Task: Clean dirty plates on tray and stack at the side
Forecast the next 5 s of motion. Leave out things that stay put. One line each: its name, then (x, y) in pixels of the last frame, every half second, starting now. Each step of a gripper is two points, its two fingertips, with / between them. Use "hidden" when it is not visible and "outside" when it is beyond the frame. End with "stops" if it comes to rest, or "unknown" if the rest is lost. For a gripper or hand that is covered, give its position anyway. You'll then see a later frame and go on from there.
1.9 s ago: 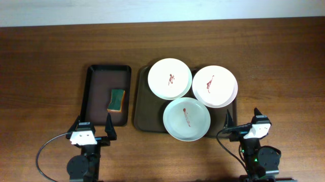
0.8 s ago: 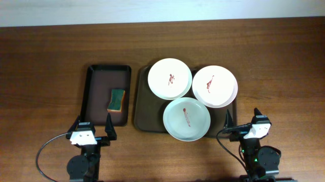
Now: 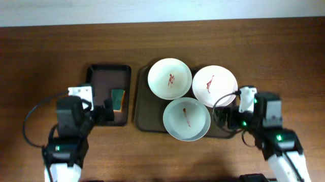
green and orange sponge: (116, 101) (116, 101) (116, 101) (117, 101) (117, 102) (116, 100) (115, 92) (111, 79) (107, 67) (108, 70) (119, 87)
robot's left gripper: (84, 103)/(111, 101) (96, 91)/(114, 90) (112, 97)/(120, 97) (113, 98)/(120, 98) (117, 101)/(117, 101) (114, 100)/(114, 100) (114, 91)/(114, 91) (106, 68)/(106, 68) (106, 68)/(106, 68) (107, 71)/(107, 71) (115, 97)/(115, 97)
robot's right gripper: (216, 109)/(240, 107) (209, 109)/(227, 109) (209, 109)/(227, 109) (209, 109)/(227, 109) (210, 110)/(226, 110) (209, 121)/(212, 121) (208, 114)/(208, 114) stops

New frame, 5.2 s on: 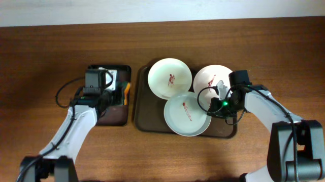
green and orange sponge: (123, 94) (186, 106) (193, 117) (187, 115) (155, 105) (119, 97) (115, 99) stops
pale blue plate: (187, 114) (189, 118) (190, 118) (190, 118) (193, 115) (194, 101) (189, 83) (201, 81) (214, 83) (238, 89) (265, 98)
robot's left gripper: (120, 95)/(120, 95) (188, 106)/(188, 106) (197, 118)/(197, 118) (184, 108)/(184, 108) (158, 103)/(158, 103) (115, 97)/(115, 97) stops
robot's right gripper: (208, 113)/(208, 113) (210, 119)/(210, 119) (210, 119)/(211, 119) (211, 120)/(211, 120) (211, 120)/(211, 120) (221, 100)/(221, 100) (210, 84)/(210, 84) (219, 82)/(219, 82) (228, 83)/(228, 83) (292, 106)/(292, 107) (257, 88)/(262, 93)

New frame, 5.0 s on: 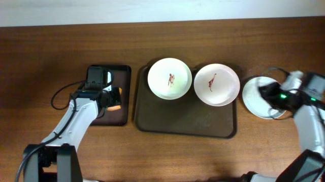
green and orange sponge: (115, 99) (115, 99) (118, 98) (137, 99) (166, 102) (174, 105) (172, 104) (158, 94) (137, 88) (114, 101) (116, 100)
cream plate: (170, 79) (170, 79) (168, 94) (167, 104) (167, 105) (167, 105) (167, 105) (167, 105) (167, 105) (167, 105) (177, 100)
robot's left gripper: (114, 97)/(114, 97) (114, 98)/(114, 98) (114, 98)/(114, 98) (155, 91)/(155, 91) (171, 101)/(171, 101) (175, 103)/(175, 103) (173, 107)/(173, 107) (160, 96)/(160, 96) (121, 91)/(121, 91) (111, 99)/(121, 99) (111, 96)/(122, 96)
robot's right gripper: (257, 88)/(262, 93) (182, 92)/(190, 94) (184, 99)/(186, 99) (187, 108)/(188, 108) (187, 108)/(188, 108) (187, 108)/(188, 108) (187, 108)/(188, 108) (187, 108)/(188, 108) (187, 108)/(188, 108) (187, 108)/(188, 108) (190, 105)/(190, 105)

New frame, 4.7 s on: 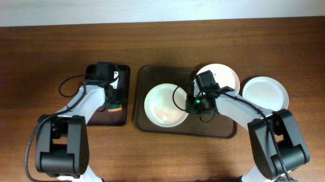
cream plate: (167, 105) (184, 97) (195, 91) (196, 90) (196, 88) (196, 88) (199, 85) (189, 78) (201, 71) (250, 76) (263, 87)
robot's left gripper: (109, 97)/(121, 97) (117, 94)/(117, 94) (115, 101)/(122, 101) (111, 106)/(124, 106) (115, 108)/(118, 108) (110, 94)/(125, 94) (115, 92)/(124, 92) (108, 90)/(128, 90) stops
robot's right gripper: (187, 108)/(188, 108) (199, 94)/(199, 94) (215, 85)/(215, 85) (214, 84)/(214, 84) (214, 82)/(214, 82) (214, 82)/(214, 82) (216, 80)/(216, 80) (203, 72)/(203, 72) (214, 69)/(214, 69) (271, 83)/(272, 83) (288, 99)/(290, 102)

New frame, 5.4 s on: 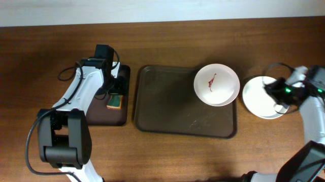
pale pink plate: (217, 85) (217, 85) (217, 85) (216, 85) (213, 84) (209, 84) (206, 85) (205, 87) (205, 87) (205, 87) (203, 89)
large dark brown tray: (185, 102) (185, 102) (185, 102) (185, 102) (182, 101) (180, 101) (178, 102) stops
robot's left gripper: (107, 92)/(128, 91) (98, 94)/(113, 92) (87, 99)/(102, 94) (87, 100)/(102, 94) (87, 100)/(102, 94) (87, 99)/(102, 94) (86, 99)/(102, 94) (86, 99)/(103, 94) (100, 94)/(118, 91) stops
robot's right gripper: (264, 87)/(268, 90) (181, 75)/(181, 75) (156, 66)/(156, 66) (140, 88)/(140, 88) (135, 94)/(136, 94) (133, 118)/(133, 118) (141, 131)/(141, 131) (145, 129)/(145, 129) (215, 86)/(215, 86) (220, 98)/(227, 100) (224, 87)/(230, 88)

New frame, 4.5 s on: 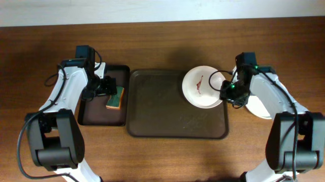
green and orange sponge: (115, 98) (115, 98) (115, 98) (115, 98) (115, 98) (115, 98) (115, 98) (115, 98) (114, 98) (114, 90) (115, 83)
pale pink plate: (205, 87) (203, 89) (201, 91) (201, 92) (202, 92) (200, 92) (191, 94) (172, 100) stops
robot's left gripper: (100, 94)/(118, 92) (100, 95)/(117, 92) (100, 95)/(117, 93) (100, 95)/(117, 93) (100, 95)/(117, 93) (100, 96)/(118, 93) (100, 96)/(118, 93) (107, 95)/(120, 94) (114, 94)/(126, 94) (116, 97)/(121, 97) (119, 98)/(119, 98)
robot's right gripper: (220, 98)/(227, 100) (224, 87)/(230, 88) (223, 87)/(227, 89) (218, 92)/(221, 94) (217, 97)/(221, 99) (217, 99)/(222, 100) (212, 95)/(212, 95) (193, 100)/(193, 100) stops

